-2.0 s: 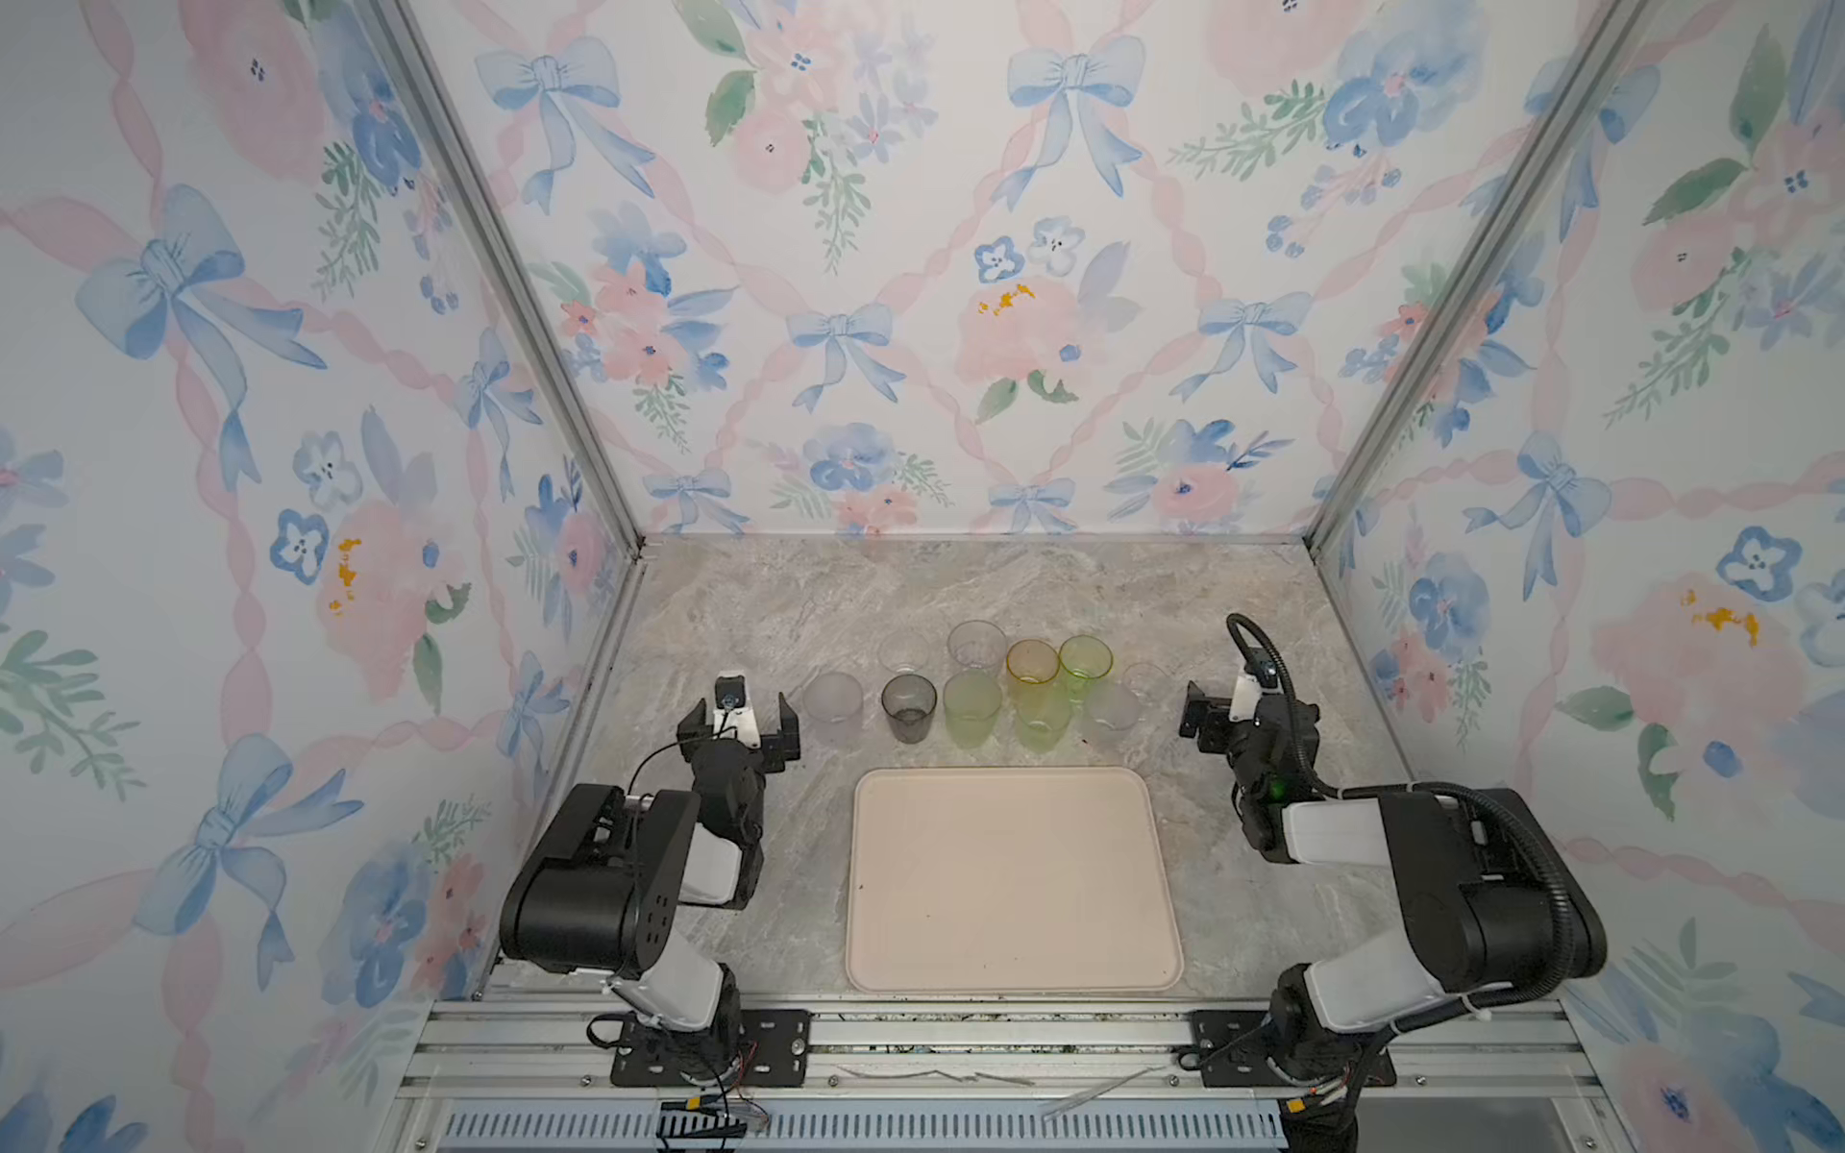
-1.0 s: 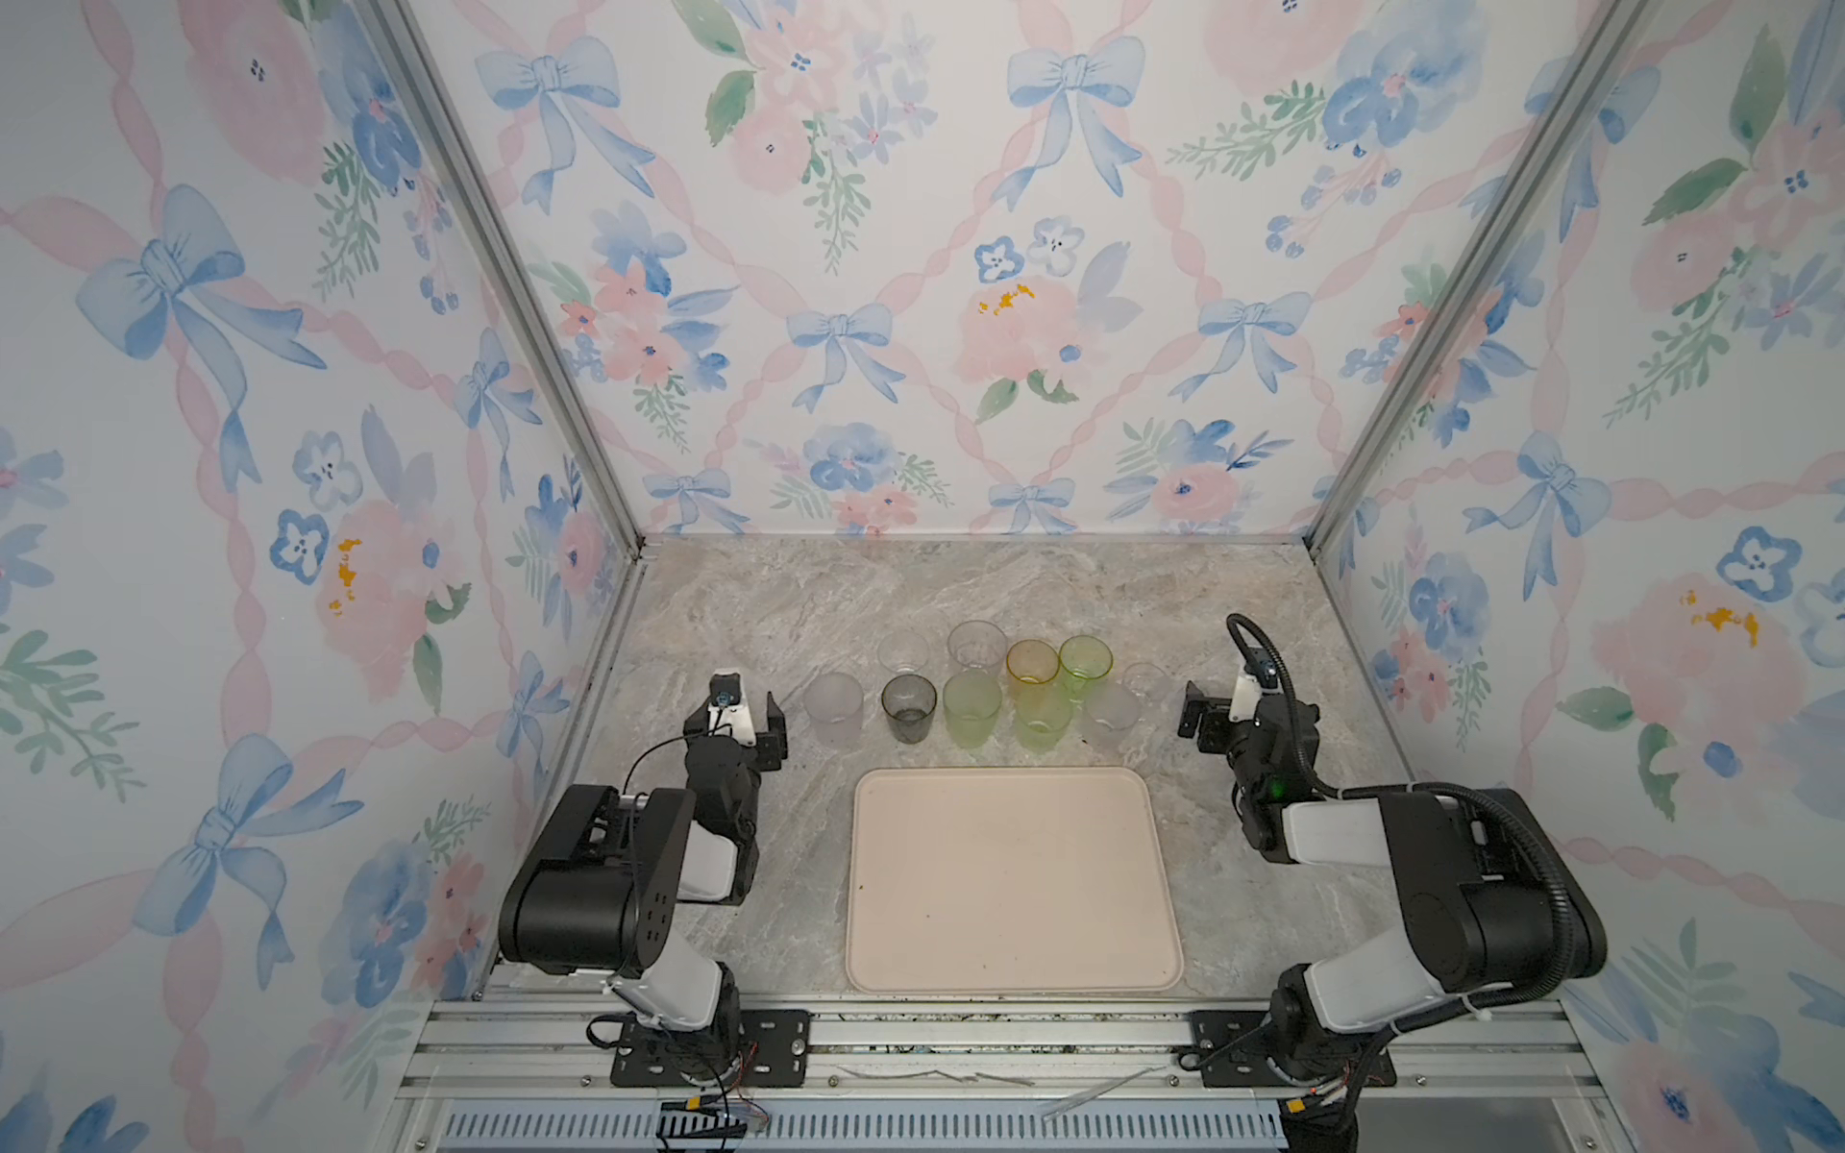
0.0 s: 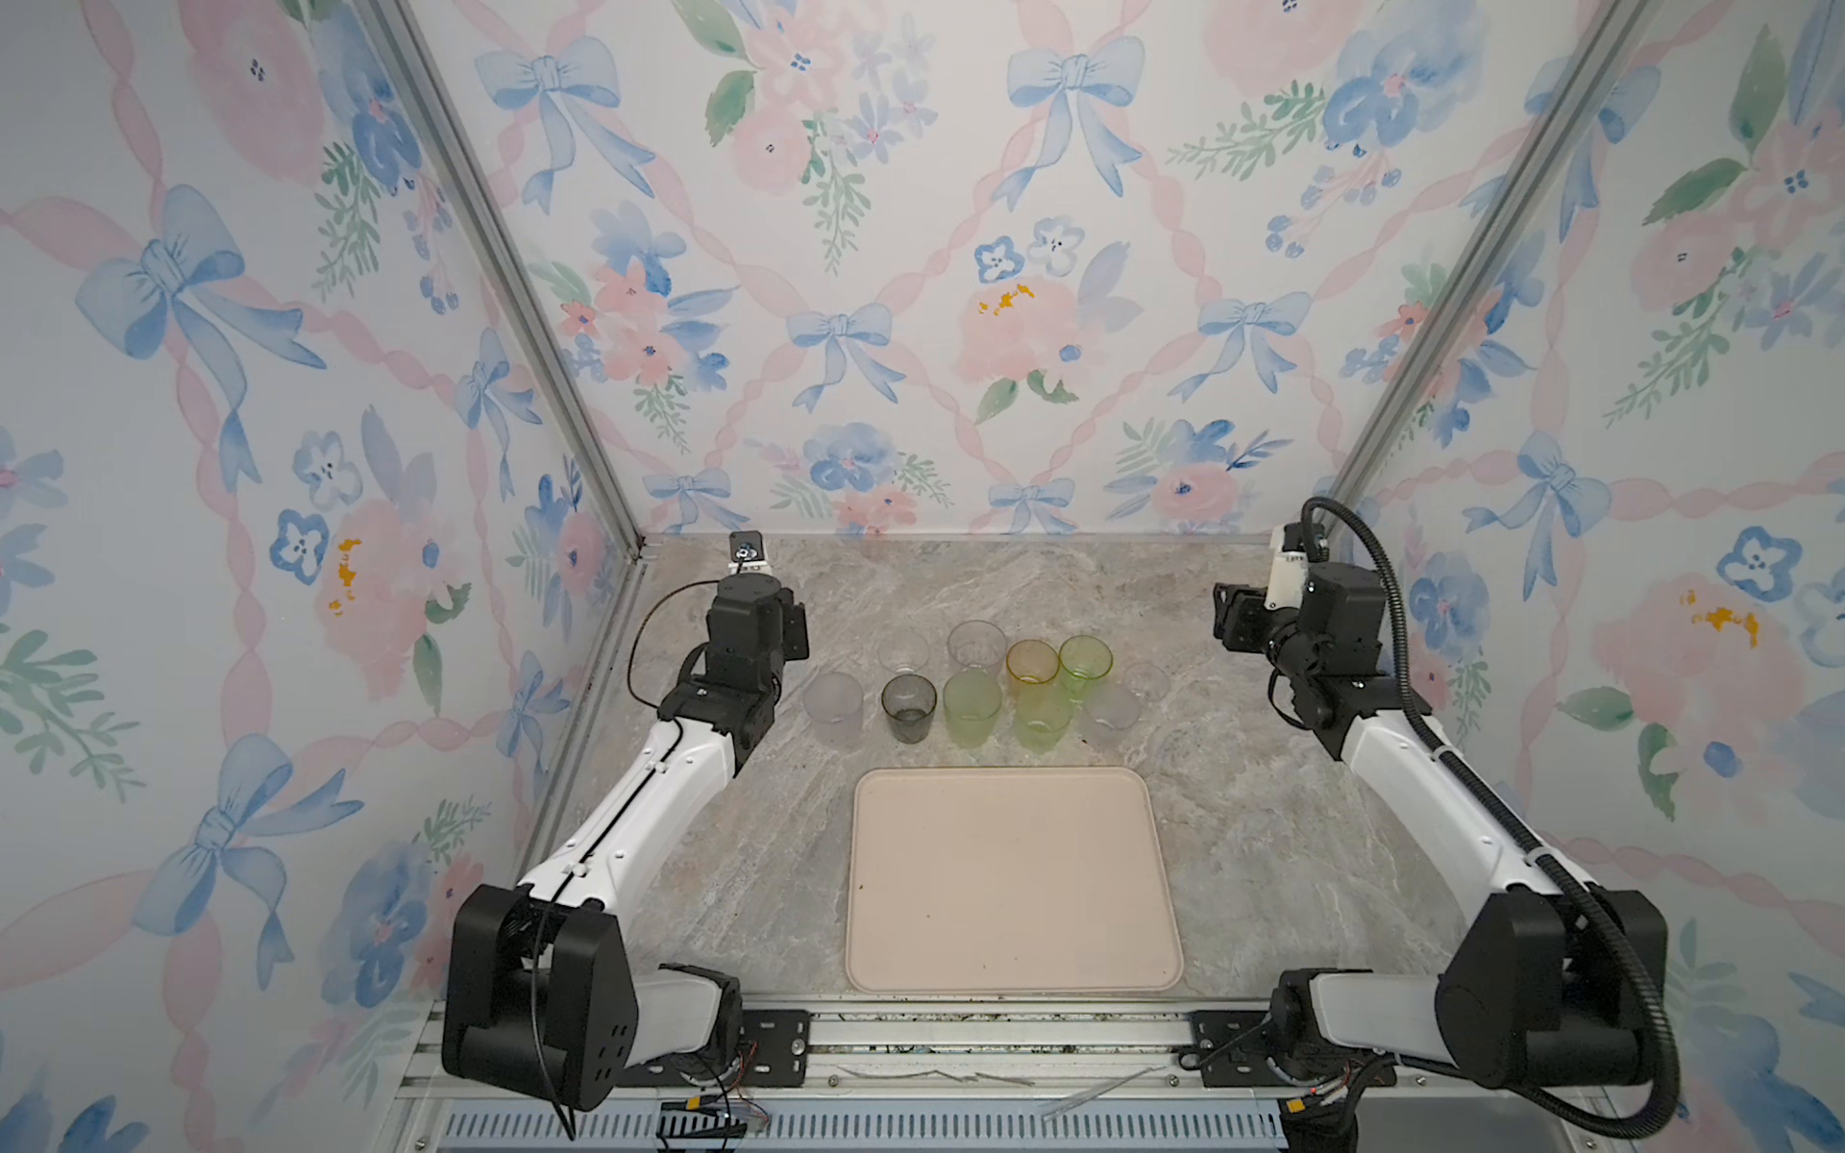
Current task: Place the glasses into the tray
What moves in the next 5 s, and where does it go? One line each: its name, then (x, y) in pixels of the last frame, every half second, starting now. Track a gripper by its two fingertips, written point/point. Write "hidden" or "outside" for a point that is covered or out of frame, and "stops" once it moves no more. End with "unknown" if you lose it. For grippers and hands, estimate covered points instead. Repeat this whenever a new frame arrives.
pale pink glass: (833, 706) (833, 706) (833, 706) (833, 706) (833, 706) (833, 706) (833, 706) (834, 706) (842, 703) (872, 718) (888, 782)
robot's left gripper: (755, 600)/(776, 598) (799, 673)/(804, 672) (805, 684)/(817, 683) (809, 691)/(818, 691) (809, 686)/(819, 686) (796, 687)/(809, 687) (798, 700)/(809, 701) (806, 702)/(807, 702) (806, 698)/(807, 698) (838, 707)/(839, 708) (859, 772)/(860, 772)
robot's right gripper: (1217, 590)/(1261, 594) (1142, 602)/(1179, 602) (1124, 608)/(1161, 607) (1123, 607)/(1160, 607) (1121, 604)/(1159, 604) (1118, 607)/(1155, 607) (1118, 607)/(1155, 607) (1118, 607)/(1155, 607) (1114, 608)/(1151, 608) (1092, 617)/(1127, 615) (1072, 629)/(1108, 625)

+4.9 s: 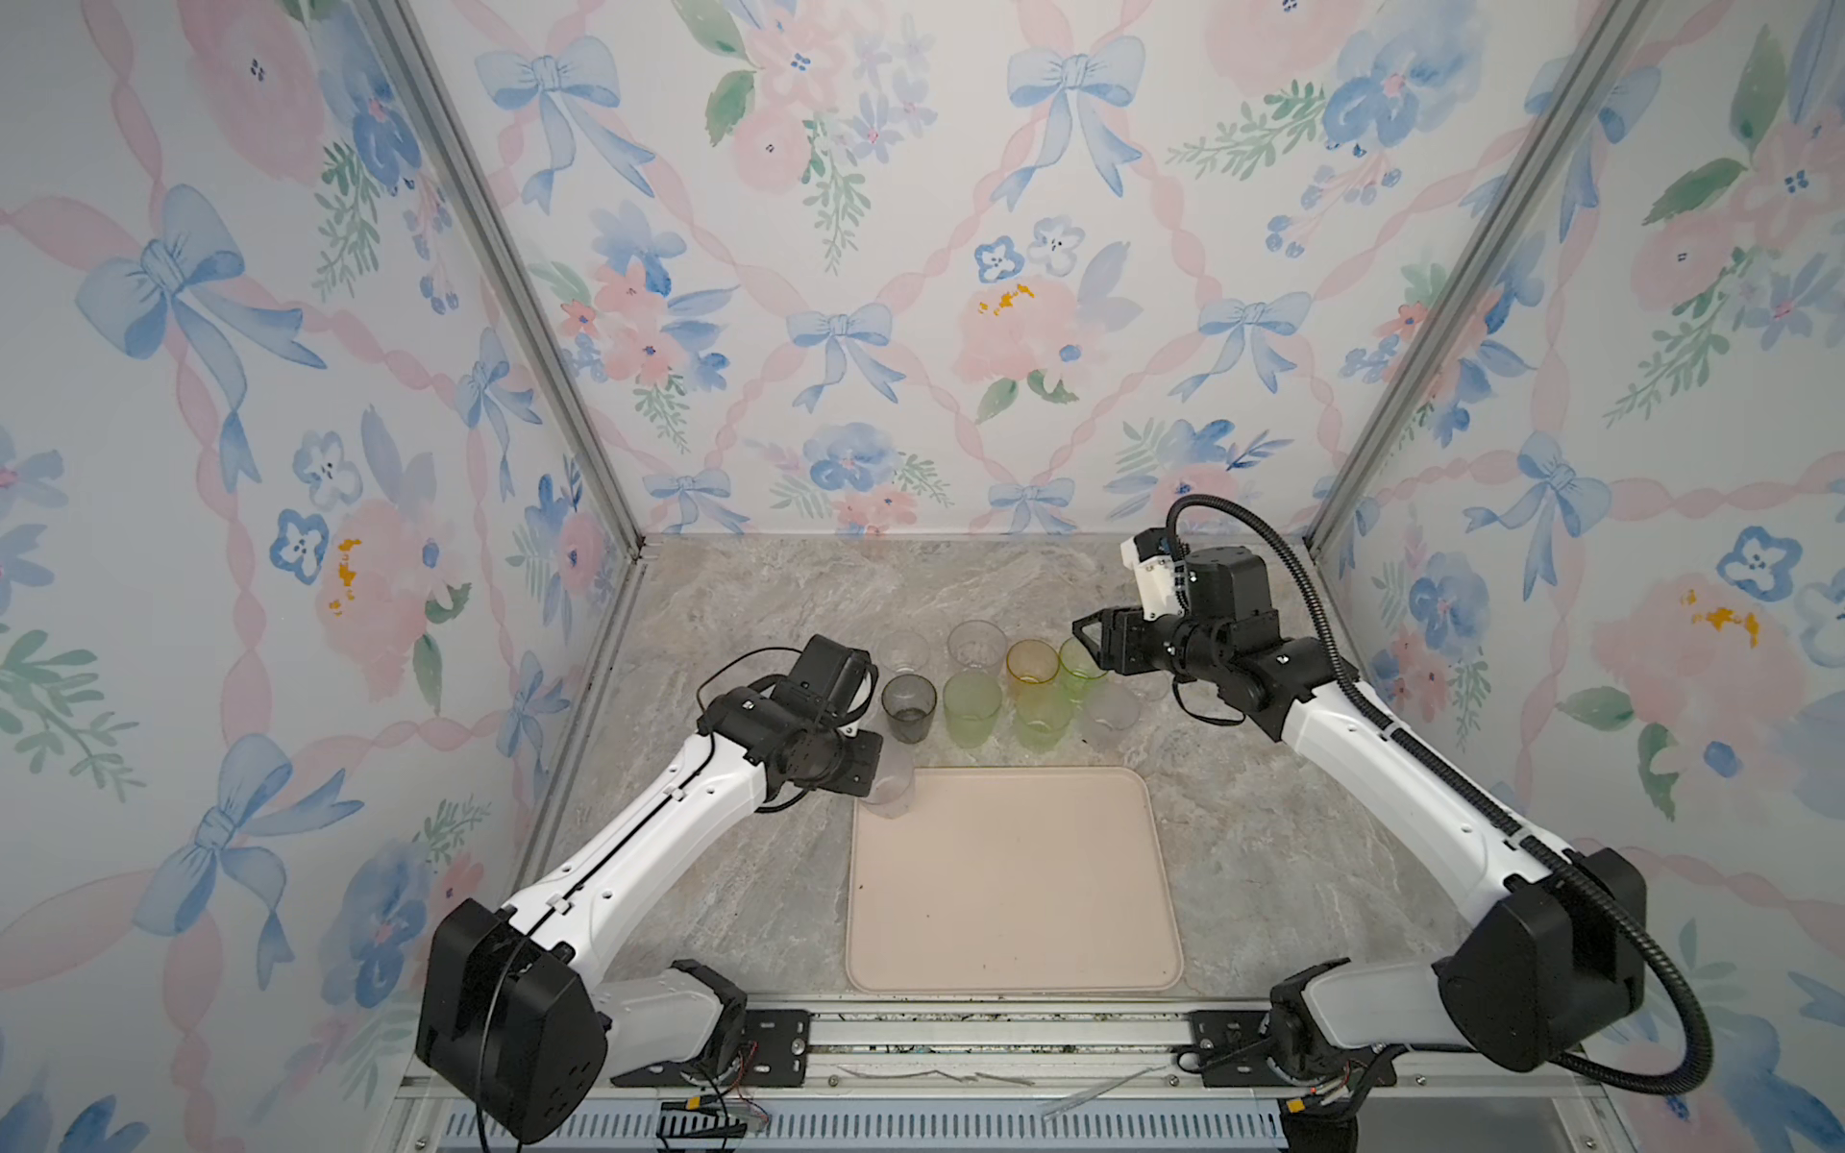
robot's left gripper: (855, 767)/(856, 767) (861, 781)/(862, 782) (861, 769)/(862, 769) (864, 764)/(864, 764) (858, 762)/(867, 765) (852, 753)/(869, 757) (839, 725)/(856, 728) (835, 665)/(852, 666) stops
robot's right gripper: (1073, 628)/(1109, 624) (1073, 632)/(1109, 628) (1072, 634)/(1109, 630) (1070, 638)/(1107, 634) (1070, 639)/(1107, 634) (1066, 642)/(1103, 637) (1045, 657)/(1073, 651) (1000, 684)/(1023, 677) (991, 688)/(1012, 680) stops

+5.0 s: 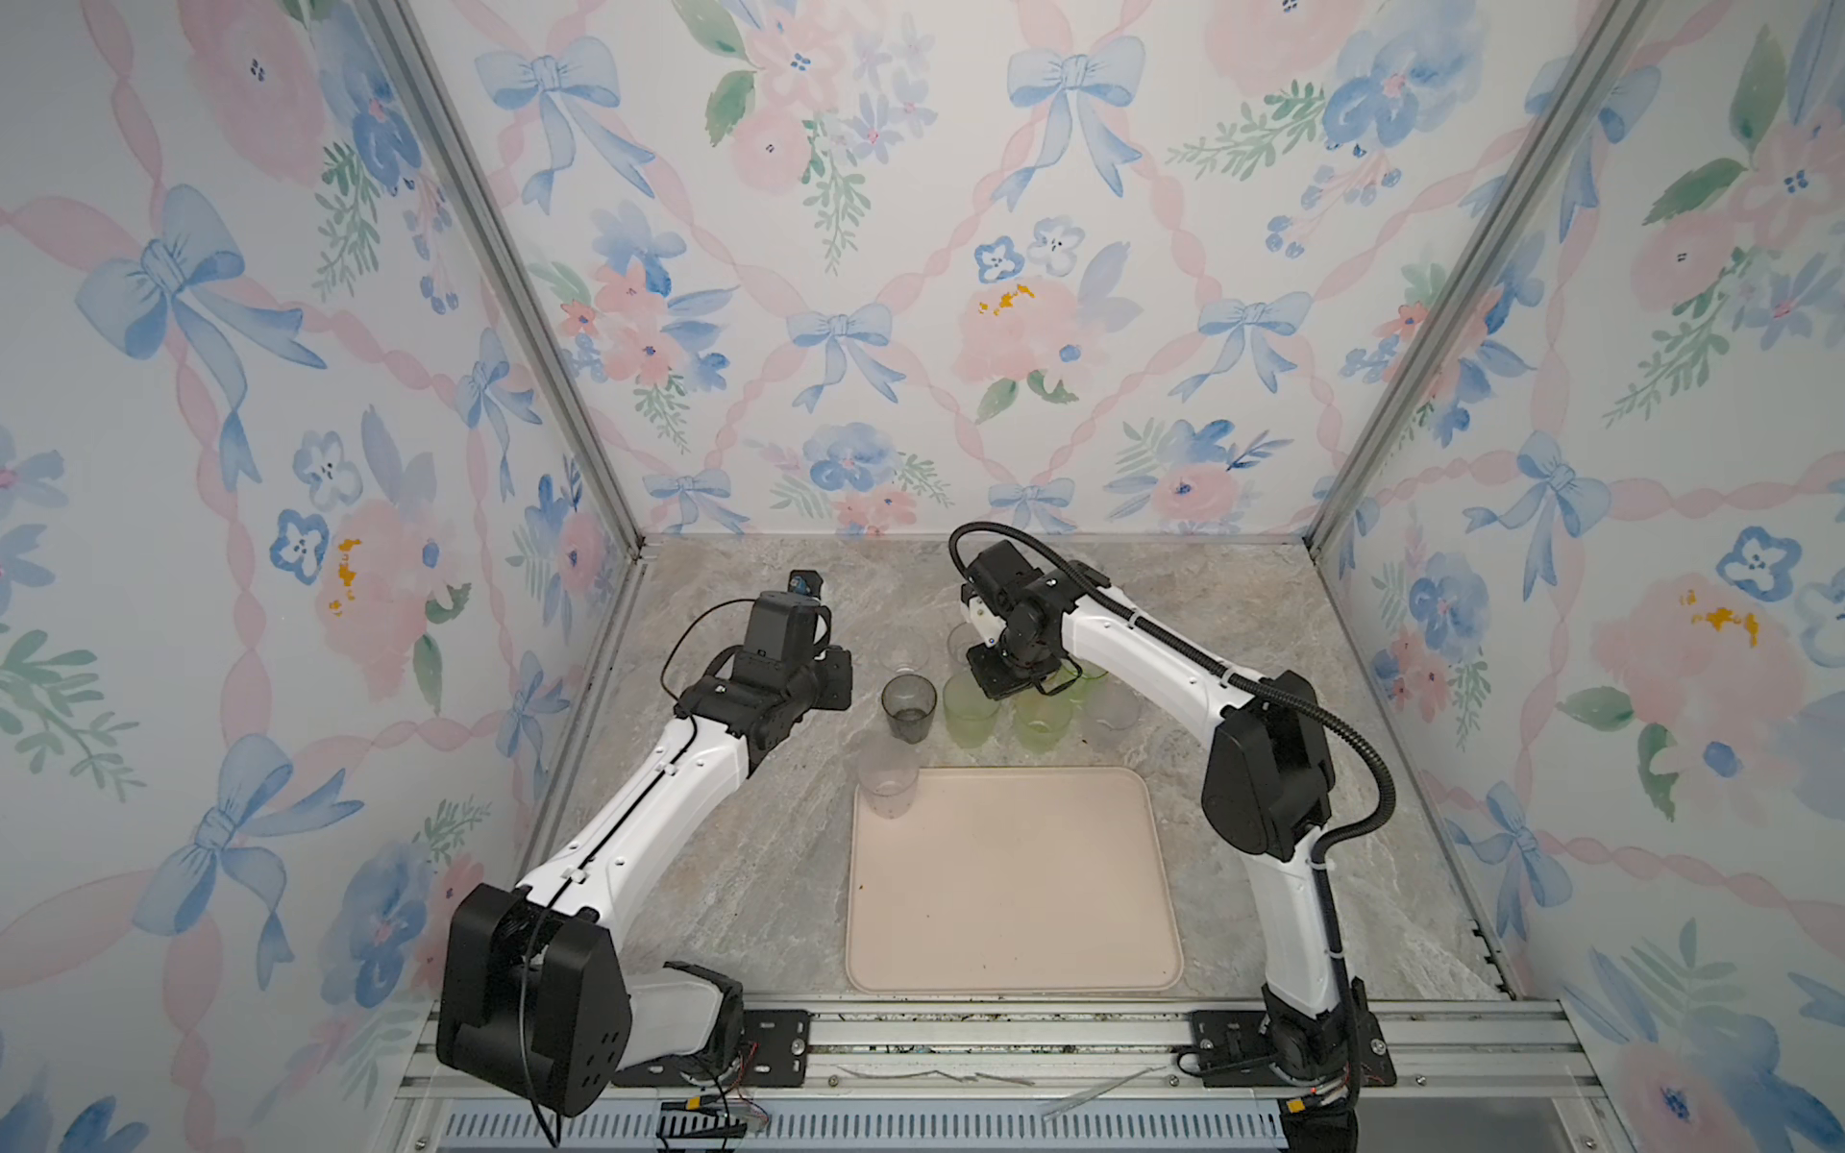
pale green textured glass: (972, 706) (972, 706) (971, 707) (969, 708) (971, 701) (972, 715) (974, 758) (925, 873) (888, 876) (888, 870) (888, 861)
robot's right gripper: (984, 690)/(1000, 684) (982, 690)/(996, 683) (986, 697)/(996, 693) (990, 693)/(993, 692) (992, 691)/(993, 690) (1002, 669)/(1004, 668) (999, 731)/(1001, 729) (942, 842)/(943, 840) (904, 845)/(905, 843) (905, 841)/(906, 839) (907, 826)/(908, 825)

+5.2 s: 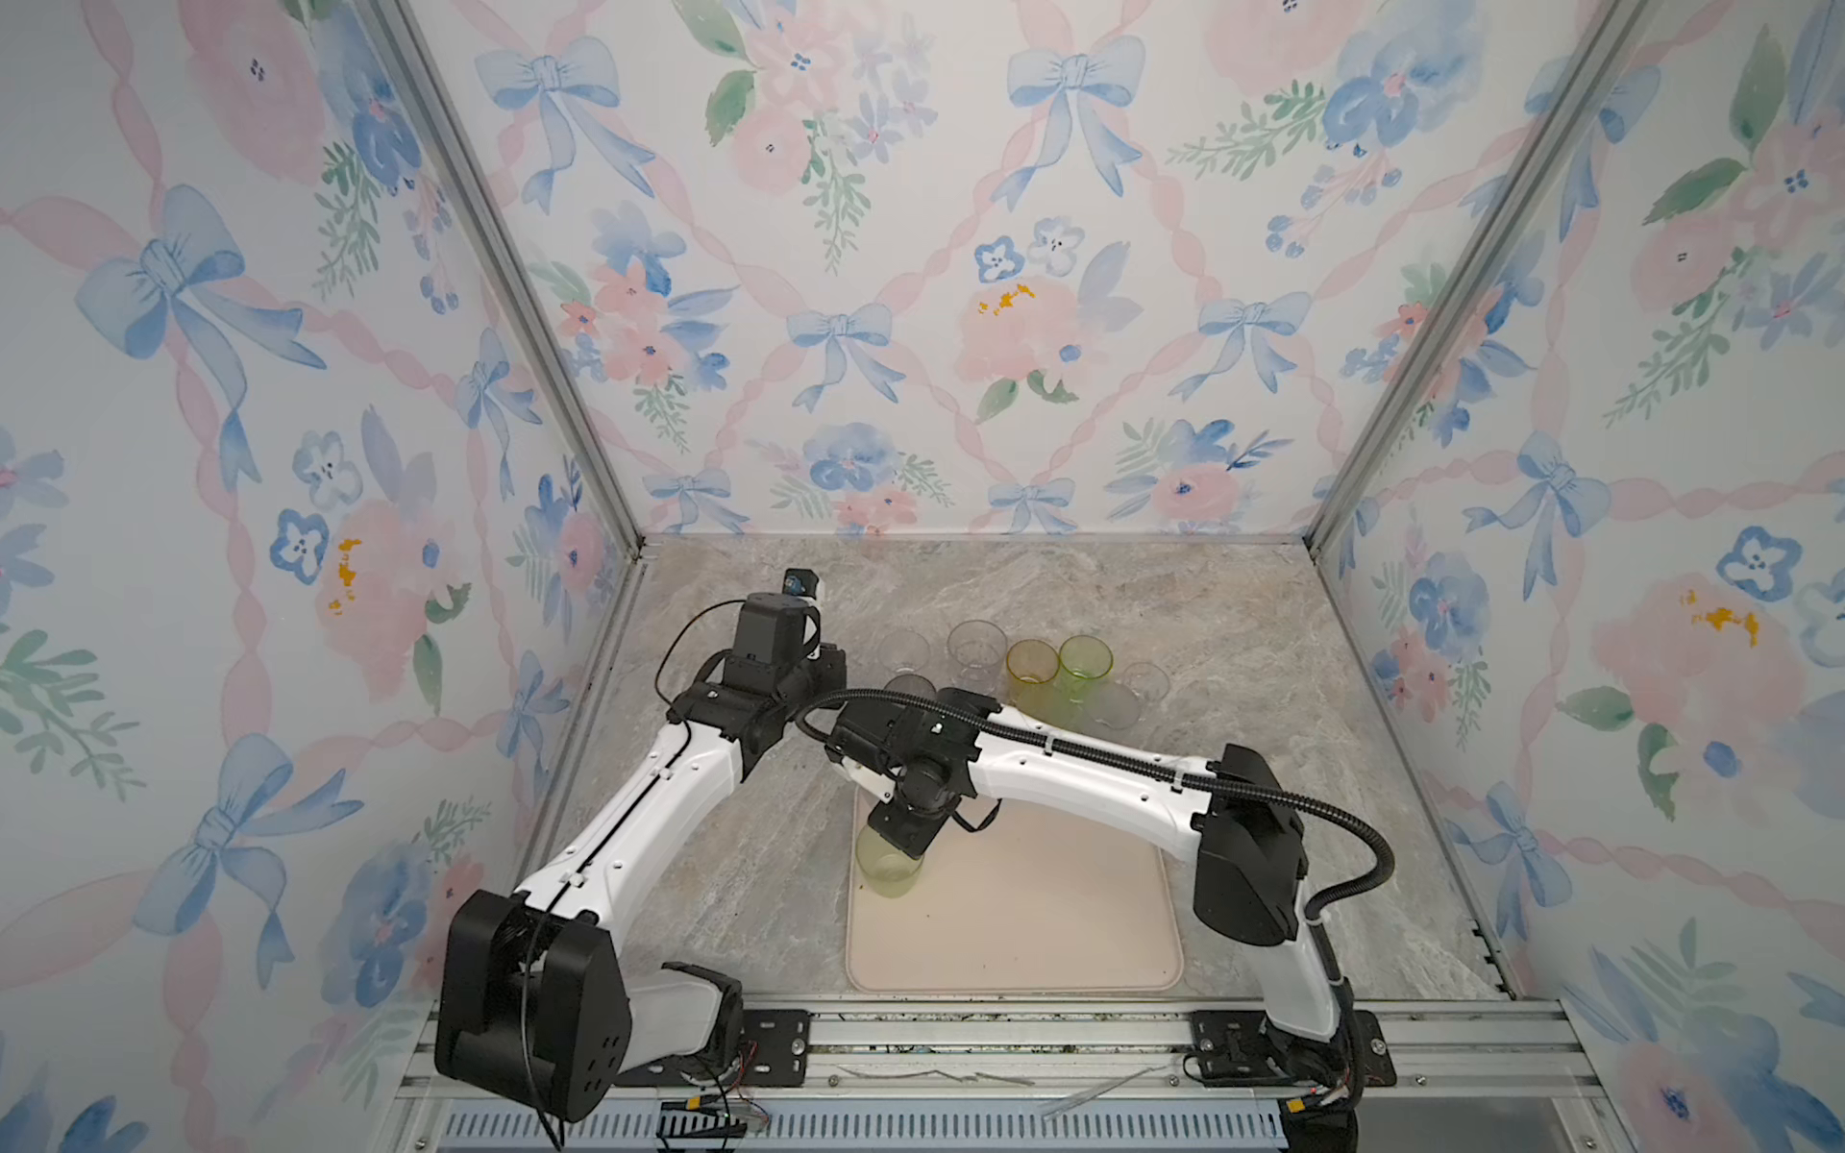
robot's right gripper: (907, 826)/(909, 824) (903, 825)/(905, 823) (902, 822)/(907, 816) (893, 828)/(904, 813) (892, 825)/(907, 806) (925, 760)/(943, 742) (992, 624)/(1008, 616) (993, 610)/(1006, 604) (993, 617)/(1007, 611) (991, 629)/(1006, 623) (991, 637)/(1005, 631)

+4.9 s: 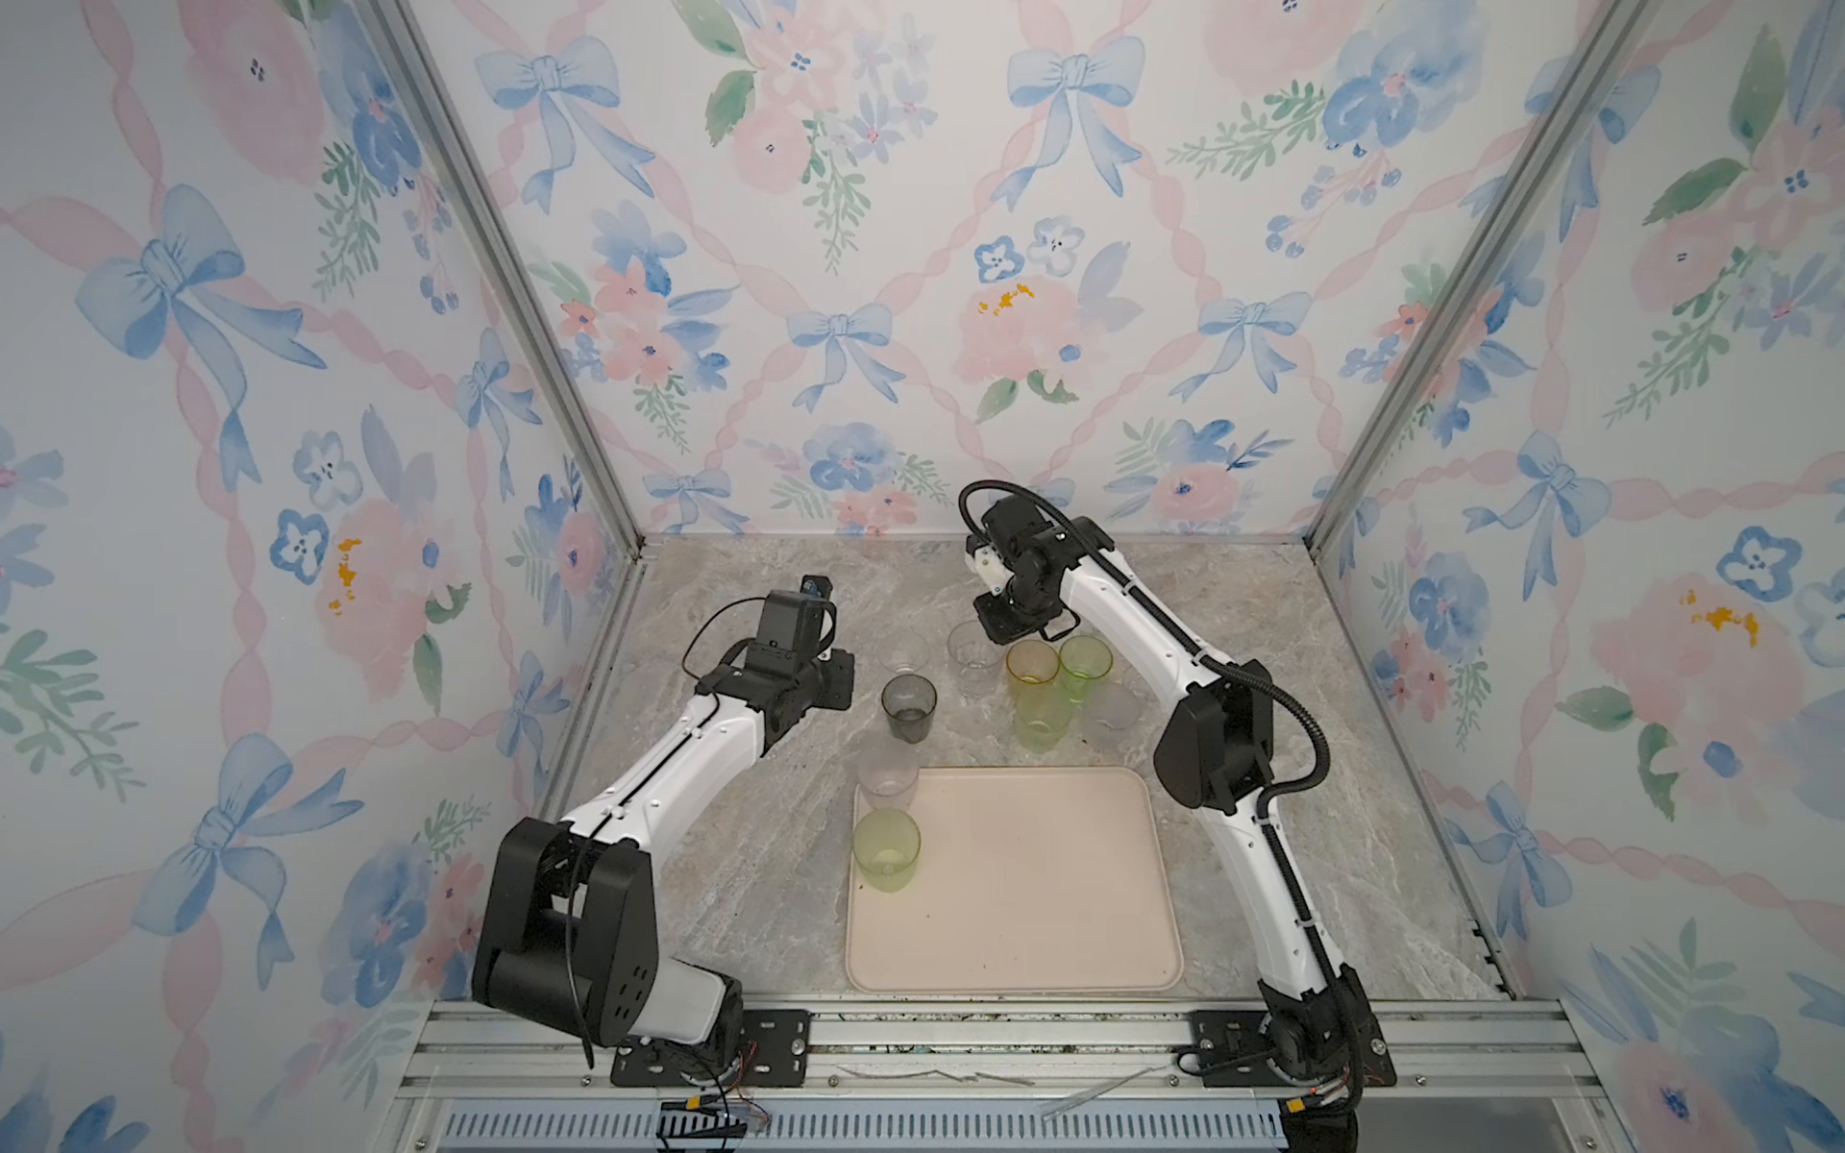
clear glass: (977, 654) (977, 654) (974, 654) (970, 644) (973, 618) (982, 664) (985, 819) (956, 906) (921, 933) (901, 940) (893, 939)
robot's right gripper: (991, 634)/(1005, 628) (992, 639)/(1003, 635) (994, 636)/(997, 634) (986, 631)/(988, 630) (986, 591)/(988, 590) (1022, 610)/(1023, 609) (1010, 792)/(1012, 790) (969, 882)/(970, 880) (934, 902)/(936, 900) (912, 904)/(914, 902) (905, 904)/(907, 902)

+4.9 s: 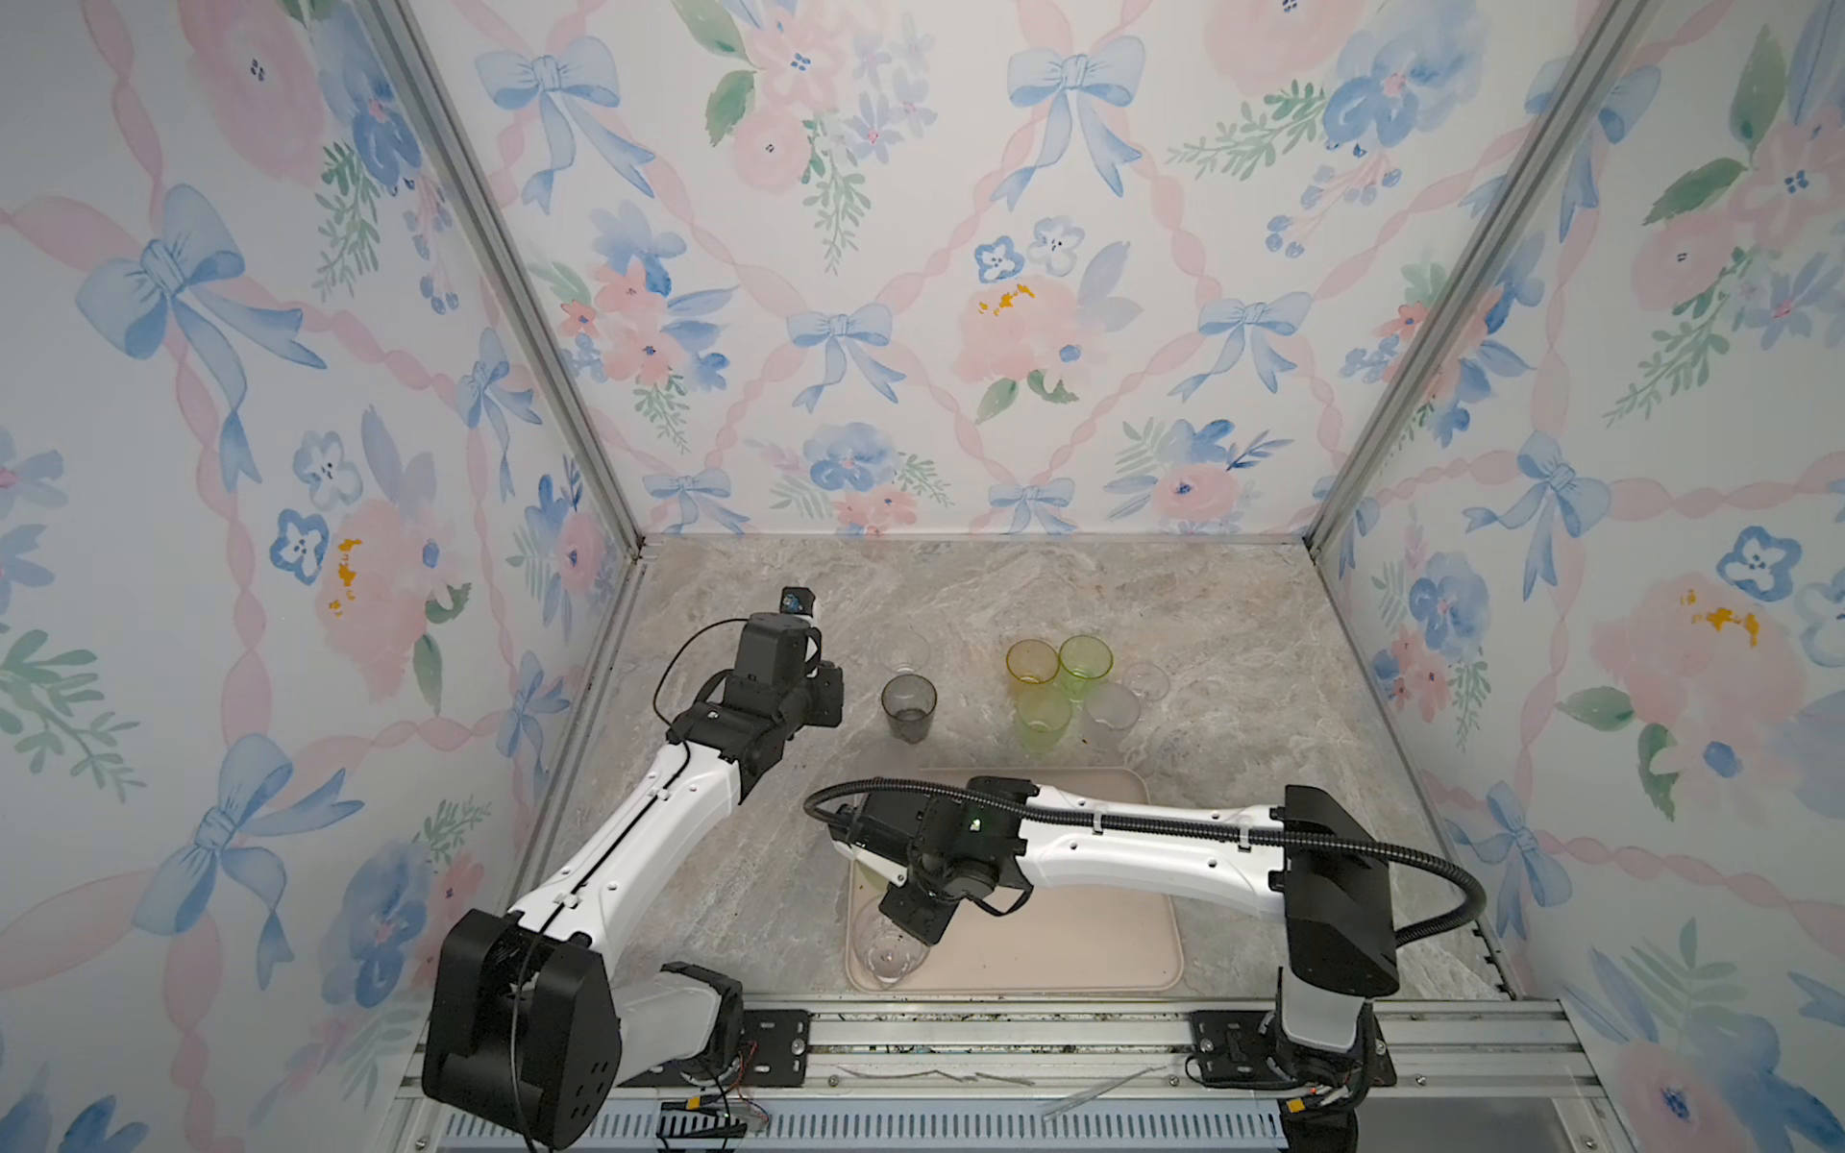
robot's left gripper: (813, 674)/(829, 675) (813, 674)/(829, 675) (812, 673)/(829, 675) (811, 672)/(829, 673) (810, 673)/(830, 674) (808, 677)/(829, 679) (812, 672)/(827, 674) (842, 659)/(861, 661) (865, 649)/(884, 652) stops
robot's right gripper: (906, 906)/(907, 904) (901, 903)/(902, 901) (906, 900)/(907, 898) (907, 899)/(910, 895) (902, 909)/(911, 891) (898, 899)/(915, 873) (956, 794)/(979, 771) (1030, 683)/(1059, 671) (1036, 669)/(1063, 659) stops

